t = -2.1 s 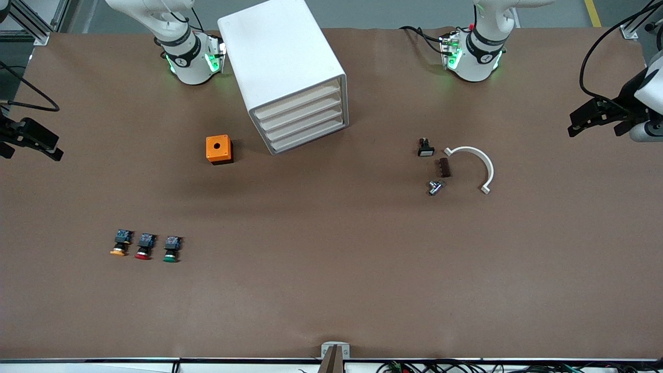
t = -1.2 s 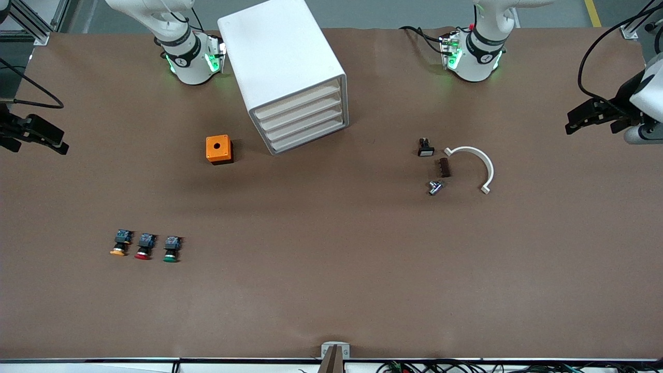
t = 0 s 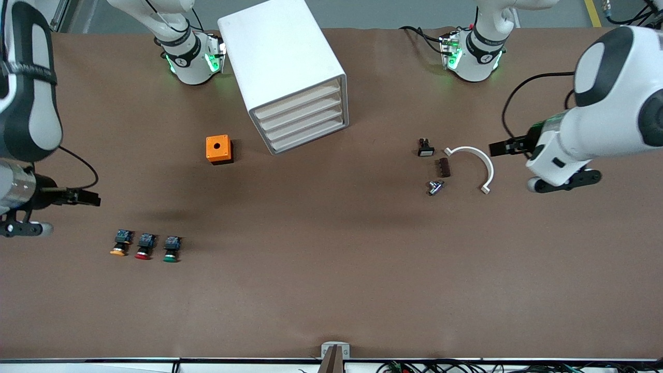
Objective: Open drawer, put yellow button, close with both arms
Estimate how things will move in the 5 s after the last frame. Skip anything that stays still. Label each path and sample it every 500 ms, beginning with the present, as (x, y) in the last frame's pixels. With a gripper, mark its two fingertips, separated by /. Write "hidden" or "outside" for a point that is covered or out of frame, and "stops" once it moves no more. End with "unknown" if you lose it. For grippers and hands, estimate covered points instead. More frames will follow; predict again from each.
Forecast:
yellow push button: (121, 242) (121, 242) (121, 242) (121, 242) (121, 242) (120, 242) (116, 236) (124, 226) (147, 210) (173, 192) (198, 174)
white drawer: (282, 60) (282, 60) (282, 60) (282, 60) (282, 60) (282, 60) (282, 60) (282, 60) (288, 73) (296, 89) (304, 104)
robot's left gripper: (492, 150)/(528, 143) (416, 152)/(440, 126) (374, 145)/(386, 115) (351, 135)/(355, 110) (331, 115)/(332, 102) (322, 104)/(322, 92) (318, 94)/(318, 84) (316, 84)/(316, 82) (318, 89)/(318, 87) (331, 112)/(331, 109) (342, 128)/(343, 124)
robot's right gripper: (62, 202)/(97, 203) (84, 224)/(114, 226) (98, 231)/(126, 233) (102, 233)/(128, 235) (114, 234)/(126, 235) (117, 232)/(128, 234) (112, 225)/(123, 227) (121, 213)/(133, 216) (140, 200)/(152, 205) (165, 182)/(177, 189) (205, 158)/(216, 167)

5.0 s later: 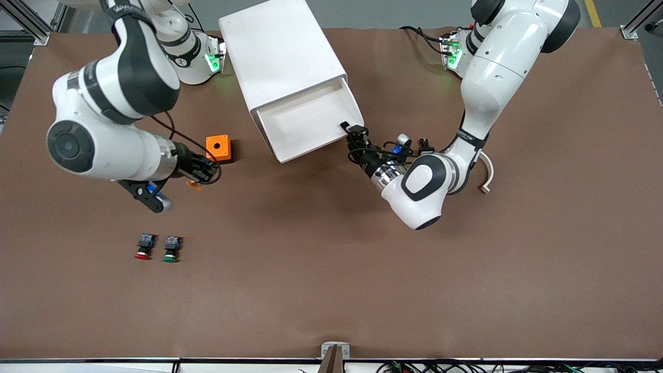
yellow push button: (197, 175) (227, 160) (271, 149) (301, 139) (313, 134) (313, 136) (313, 137) (313, 137) (313, 137) (310, 132) (303, 119)
white drawer: (304, 104) (304, 106) (304, 107) (304, 108) (304, 108) (304, 108) (304, 108) (304, 108) (304, 108) (301, 102) (294, 89)
robot's left gripper: (342, 127)/(342, 124) (345, 133)/(346, 126) (346, 149)/(352, 126) (344, 154)/(358, 127) (355, 165)/(377, 140) (366, 184)/(390, 162) (368, 192)/(395, 174) (343, 178)/(373, 166) (331, 164)/(360, 153) (321, 154)/(350, 143) (310, 139)/(337, 127)
robot's right gripper: (203, 159)/(214, 168) (233, 142)/(244, 153) (284, 133)/(291, 145) (313, 127)/(319, 139) (319, 121)/(325, 135) (294, 125)/(304, 155) (214, 147)/(231, 176) (147, 163)/(172, 183) (73, 170)/(106, 178) (24, 166)/(66, 167) (14, 163)/(56, 164)

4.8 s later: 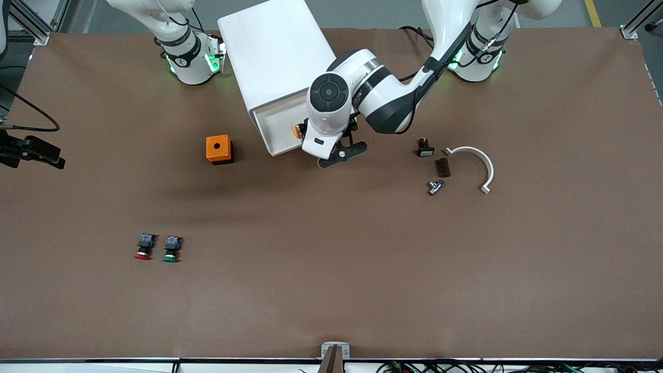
yellow push button: (307, 126) (299, 111) (294, 102) stops
white drawer: (297, 96) (291, 82) (286, 71) (283, 62) stops
robot's left gripper: (315, 146)/(343, 135) (305, 132)/(332, 119) (297, 120)/(323, 107) (295, 114)/(320, 100) (295, 116)/(320, 101) (314, 146)/(340, 128) (380, 163)/(410, 147) (439, 147)/(474, 137) (506, 129)/(546, 126) (553, 119)/(594, 120) (553, 141)/(595, 142)
robot's right gripper: (19, 164)/(62, 165) (12, 163)/(55, 163) (7, 162)/(51, 161) stops

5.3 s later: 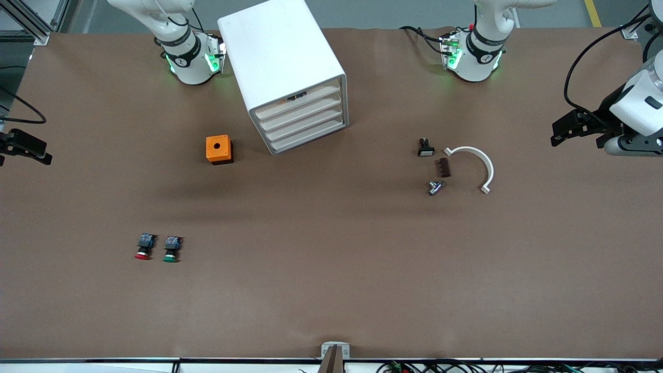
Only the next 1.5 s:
robot's left gripper: (554, 143)/(596, 145) (558, 132)/(601, 133) stops

